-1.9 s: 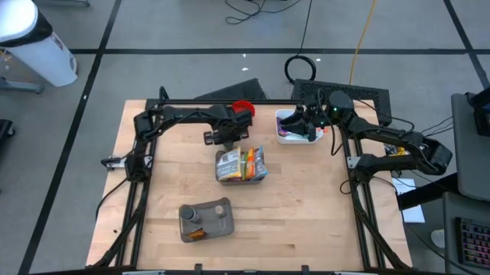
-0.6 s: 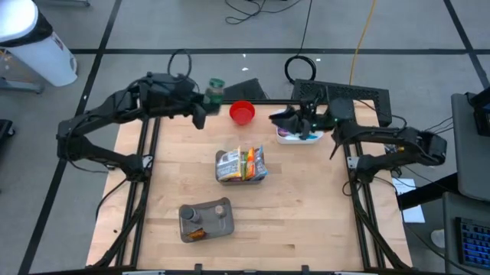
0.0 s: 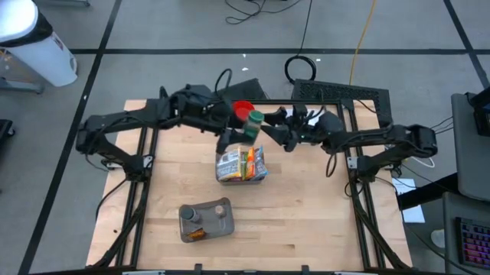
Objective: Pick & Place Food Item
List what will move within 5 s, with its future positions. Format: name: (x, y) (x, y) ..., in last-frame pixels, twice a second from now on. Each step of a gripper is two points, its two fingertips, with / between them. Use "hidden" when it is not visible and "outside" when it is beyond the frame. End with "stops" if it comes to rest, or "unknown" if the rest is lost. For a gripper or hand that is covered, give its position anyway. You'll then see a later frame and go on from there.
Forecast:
green-lidded spice jar: (252, 128) (255, 121) (255, 116) (258, 121) (258, 120) (258, 120) (259, 122) (259, 124) stops
robot's left gripper: (253, 128)/(253, 138) (261, 121)/(261, 130) (258, 116)/(258, 124) (261, 123)/(261, 131) (261, 122)/(262, 130) (261, 121)/(262, 130) (246, 106)/(247, 118) (246, 108)/(245, 118) (247, 103)/(247, 113) (251, 105)/(251, 115) (254, 106)/(254, 116)

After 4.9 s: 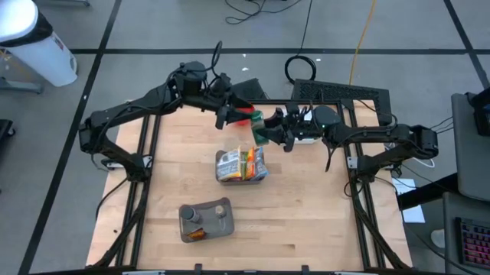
green-lidded spice jar: (259, 128) (257, 128) (255, 125) (252, 122) (251, 120) (251, 121) (250, 120) (247, 118) (219, 114) (196, 141) (208, 189)
robot's left gripper: (253, 107)/(252, 116) (250, 92)/(250, 103) (252, 95)/(252, 107) (245, 108)/(245, 118) (244, 106)/(244, 118) (247, 107)/(247, 118) (249, 111)/(249, 118) (246, 111)/(246, 119) (218, 106)/(218, 115) (195, 133)/(196, 144) (207, 179)/(209, 190)
robot's right gripper: (257, 130)/(255, 124) (255, 131)/(253, 123) (250, 126)/(247, 119) (248, 124)/(246, 117) (248, 123)/(246, 117) (248, 124)/(246, 117) (248, 125)/(246, 118) (249, 124)/(246, 112) (251, 115)/(249, 103) (250, 125)/(251, 115) (254, 146)/(250, 139)

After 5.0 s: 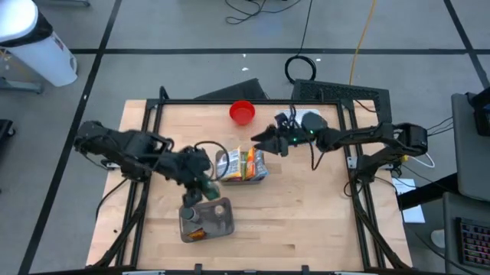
green-lidded spice jar: (208, 189) (223, 211) hidden hidden hidden hidden hidden hidden hidden hidden hidden
robot's left gripper: (207, 179)/(209, 190) (221, 202)/(226, 212) (216, 211)/(222, 220) (211, 211)/(219, 219) (210, 217)/(218, 224) (212, 218)/(220, 225) (214, 217)/(222, 223) (215, 217)/(224, 224) (214, 218)/(223, 226) (213, 220)/(223, 228) (209, 218)/(222, 230)
robot's right gripper: (254, 146)/(250, 139) (267, 180)/(258, 175) (273, 201)/(264, 194) (273, 204)/(264, 196) stops

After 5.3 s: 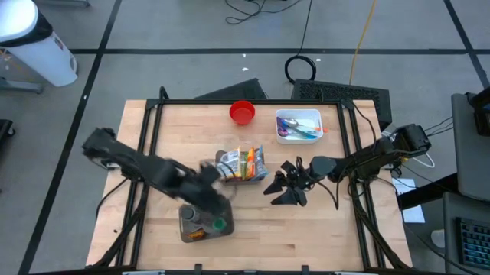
robot's left gripper: (215, 193)/(226, 203) (191, 121)/(197, 130) (168, 108)/(171, 112) (181, 125)/(181, 126) (181, 124)/(181, 124) (175, 126)/(176, 127) (184, 132)/(184, 132) (186, 131)/(186, 131) (186, 130)/(187, 131) (189, 134)/(190, 136) (189, 134)/(190, 136)
robot's right gripper: (270, 203)/(263, 194) (280, 152)/(274, 147) (306, 111)/(306, 111) (320, 105)/(320, 105) (323, 113)/(323, 113) (328, 123)/(328, 123) (314, 130)/(314, 130) stops

